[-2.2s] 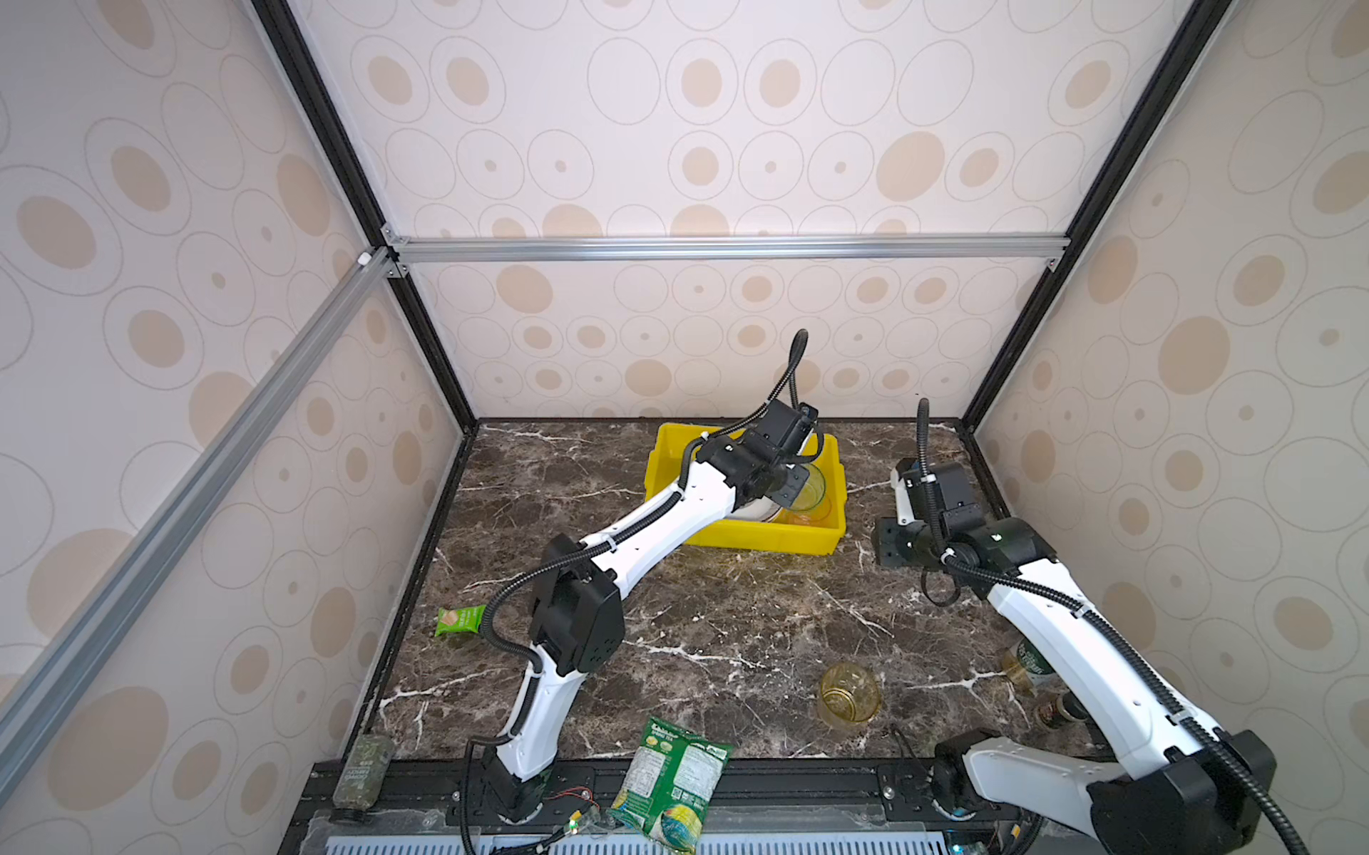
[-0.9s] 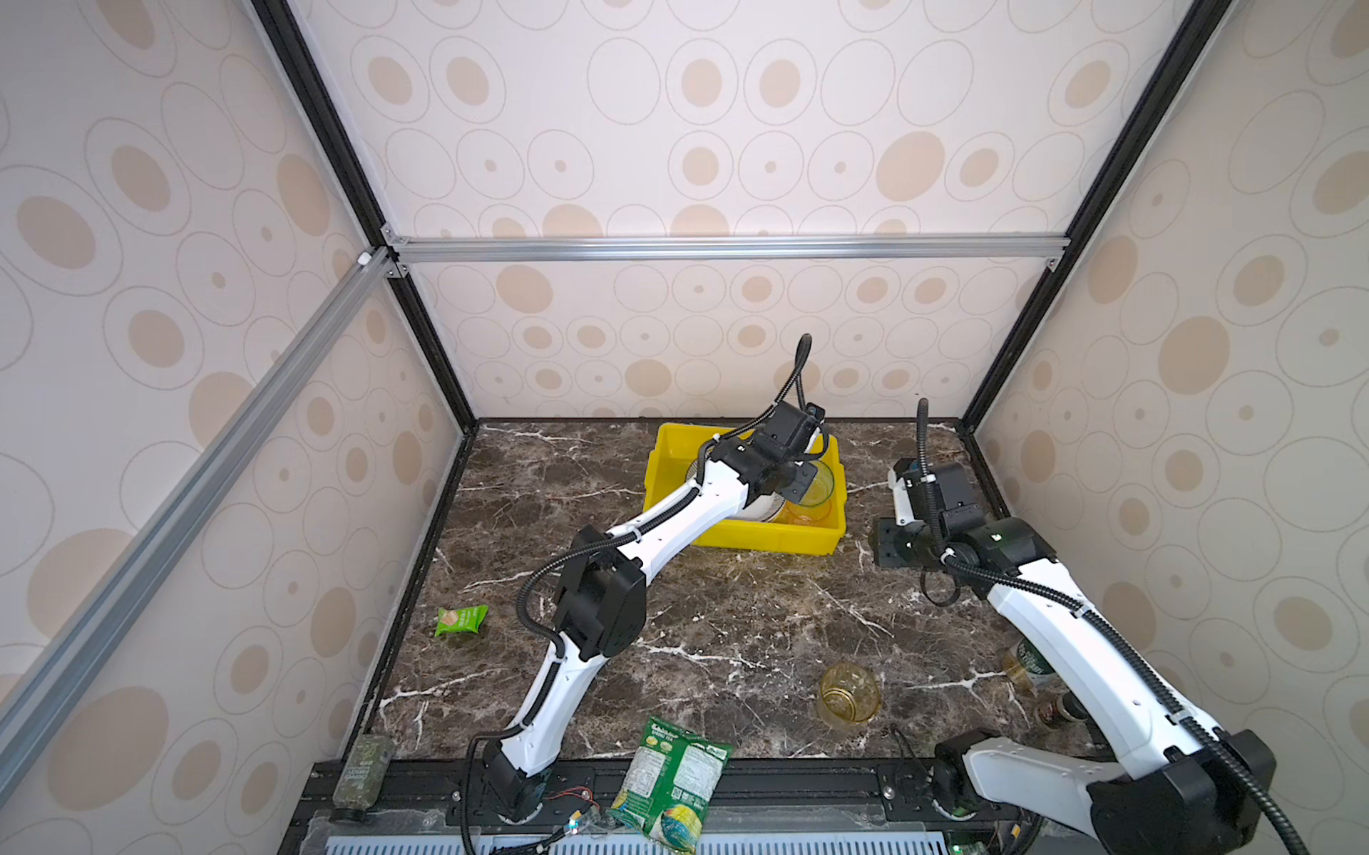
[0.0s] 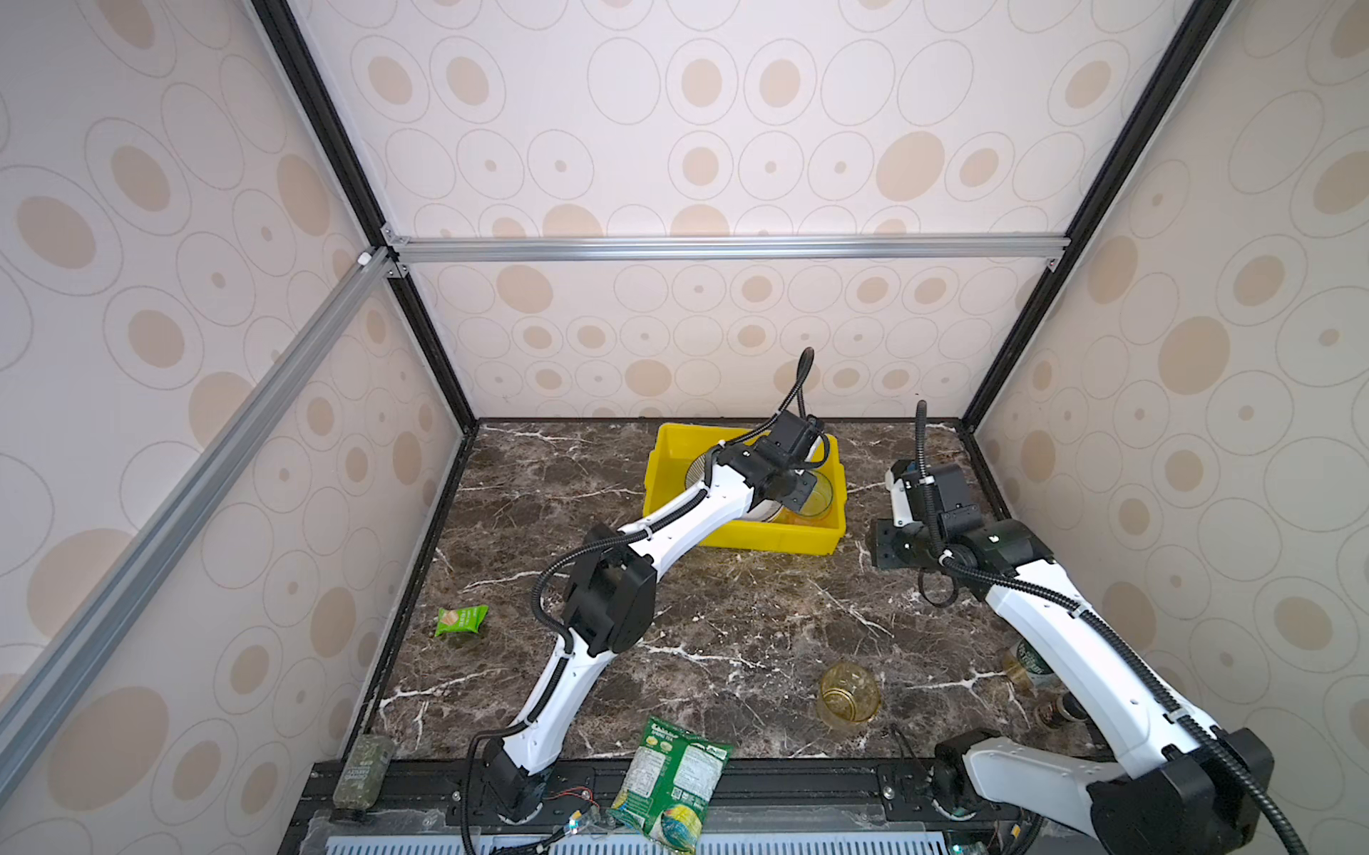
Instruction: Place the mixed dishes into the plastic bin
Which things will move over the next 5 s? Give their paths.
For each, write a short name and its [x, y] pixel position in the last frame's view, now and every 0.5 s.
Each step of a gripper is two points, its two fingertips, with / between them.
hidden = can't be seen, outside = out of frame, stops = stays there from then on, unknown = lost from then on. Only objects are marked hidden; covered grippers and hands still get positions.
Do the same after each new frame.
robot's left gripper: [791, 480]/[793, 481] [793, 483]/[795, 484] [793, 488]/[798, 491] [797, 488]/[807, 491] [793, 481]/[807, 487] [767, 480]/[783, 487] [734, 509]/[751, 516] [723, 526]/[740, 533] [714, 545]/[731, 552] [711, 552]/[728, 559] [709, 555]/[727, 562]
robot's right gripper: [867, 536]/[893, 536] [865, 535]/[891, 535] [863, 537]/[888, 537] [862, 538]/[887, 538] [861, 549]/[887, 549] [864, 577]/[889, 578] [866, 602]/[891, 604] [855, 638]/[879, 640] [851, 667]/[875, 669] [851, 679]/[874, 681] [850, 681]/[870, 683]

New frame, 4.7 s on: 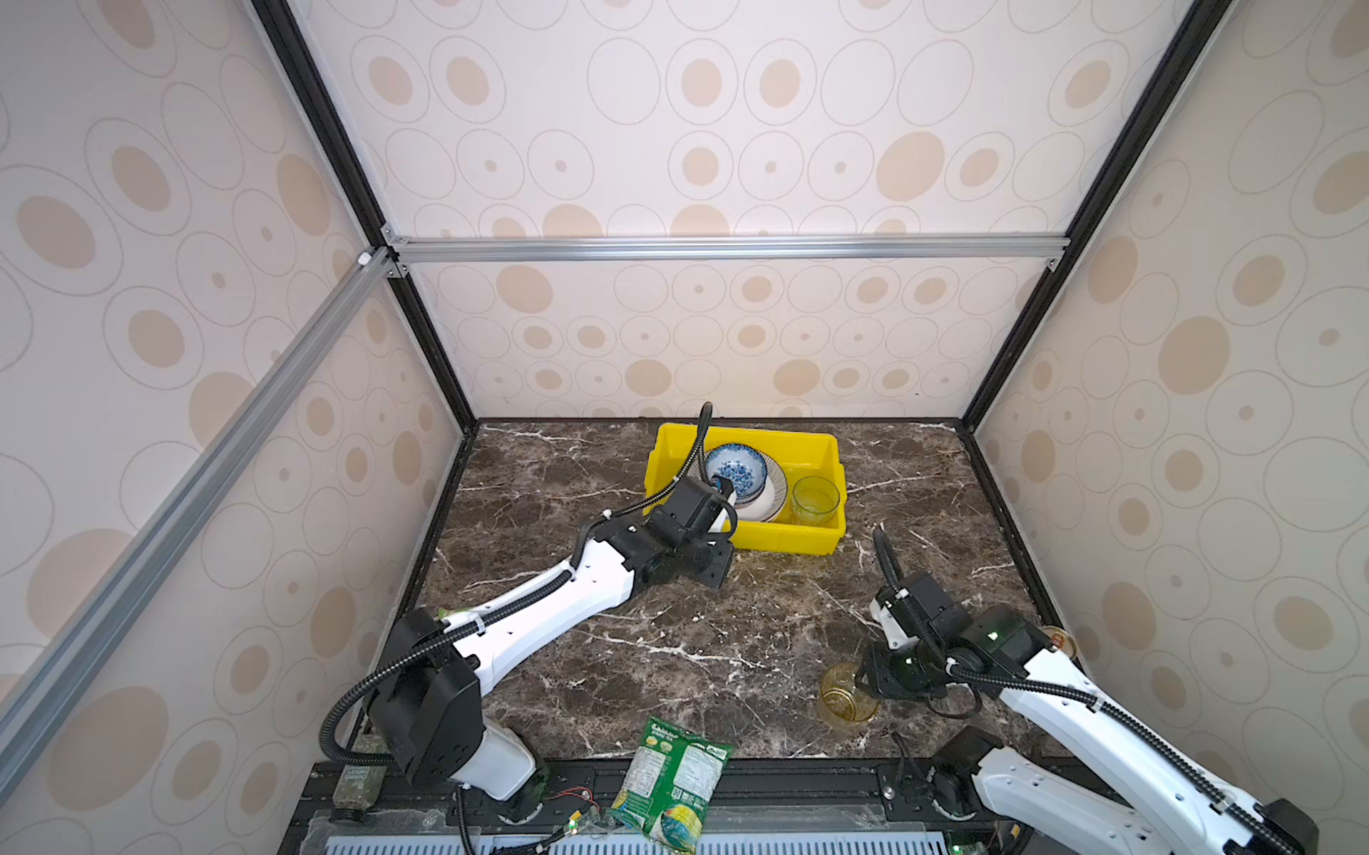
amber glass cup: [847, 695] [847, 693] [842, 687] [834, 658] [826, 604] [825, 542] [830, 502] [830, 490] [826, 481] stops
robot's left gripper: [711, 552]/[728, 559] [709, 557]/[727, 564] [708, 560]/[726, 567] [708, 560]/[725, 567] [704, 552]/[720, 558] [696, 544]/[713, 549] [696, 530]/[714, 535] [699, 526]/[716, 531] [703, 522]/[720, 527] [701, 517]/[718, 522] [696, 515]/[713, 519]
robot's right gripper: [850, 680]/[872, 682] [850, 680]/[865, 681] [854, 681]/[859, 681] [855, 658]/[857, 658] [849, 600]/[851, 600] [846, 533]/[847, 533] [855, 497]/[856, 497] [855, 482]/[856, 482] [851, 472]/[852, 472] stops

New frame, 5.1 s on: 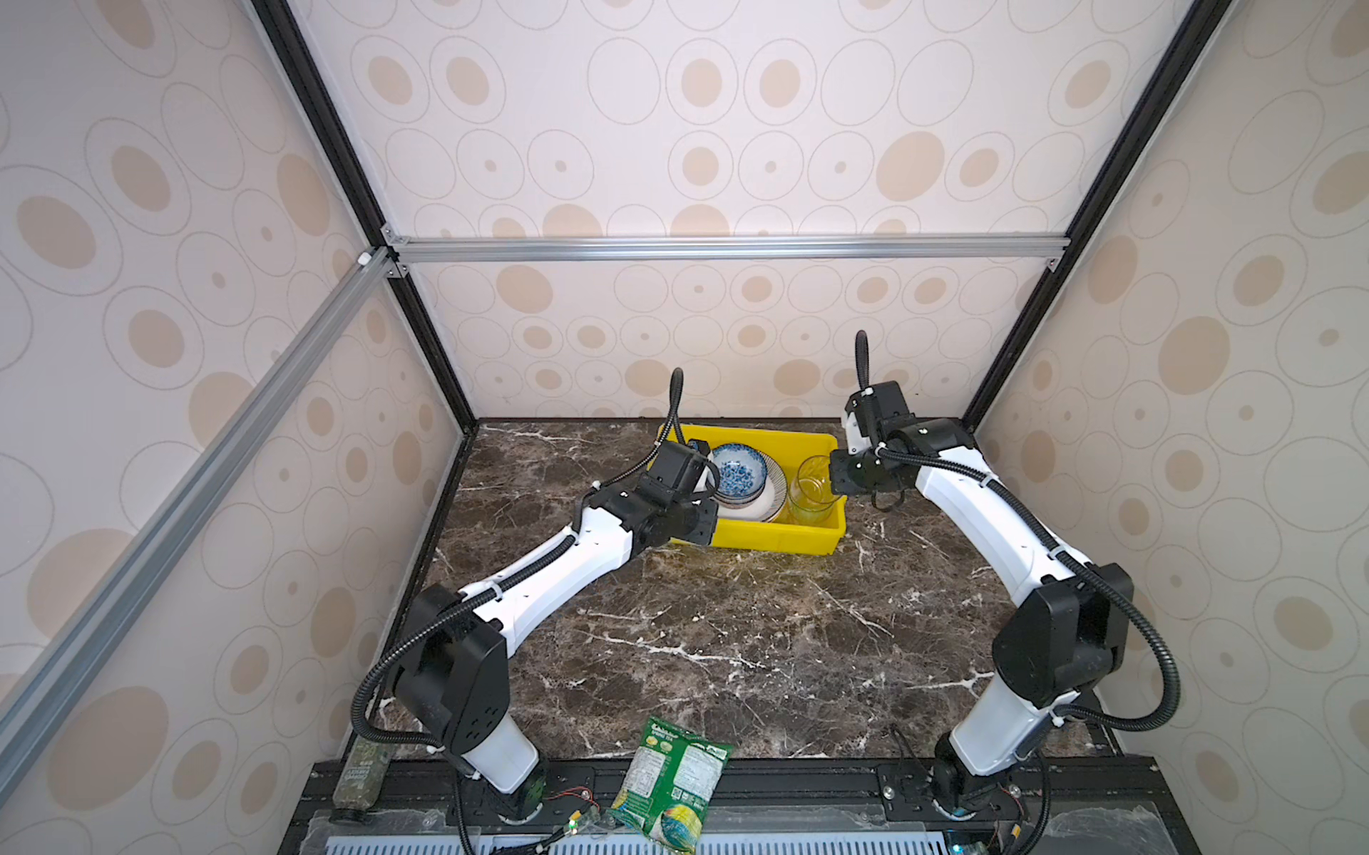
robot's left gripper: [695, 514]/[712, 518] [695, 512]/[713, 516] [695, 510]/[713, 515] [688, 503]/[705, 508] [651, 473]/[670, 475] [532, 495]/[553, 489] [493, 533]/[517, 523] [486, 545]/[511, 534] [497, 544]/[523, 534] [497, 540]/[549, 531] [509, 536]/[563, 534]
robot's right gripper: [840, 476]/[841, 476] [843, 480]/[844, 480] [841, 482]/[846, 482] [837, 479]/[850, 478] [853, 468]/[881, 467] [897, 493]/[935, 498] [918, 516]/[957, 528] [916, 522]/[955, 533] [905, 530]/[942, 540] [876, 529]/[918, 530] [868, 536]/[917, 535]

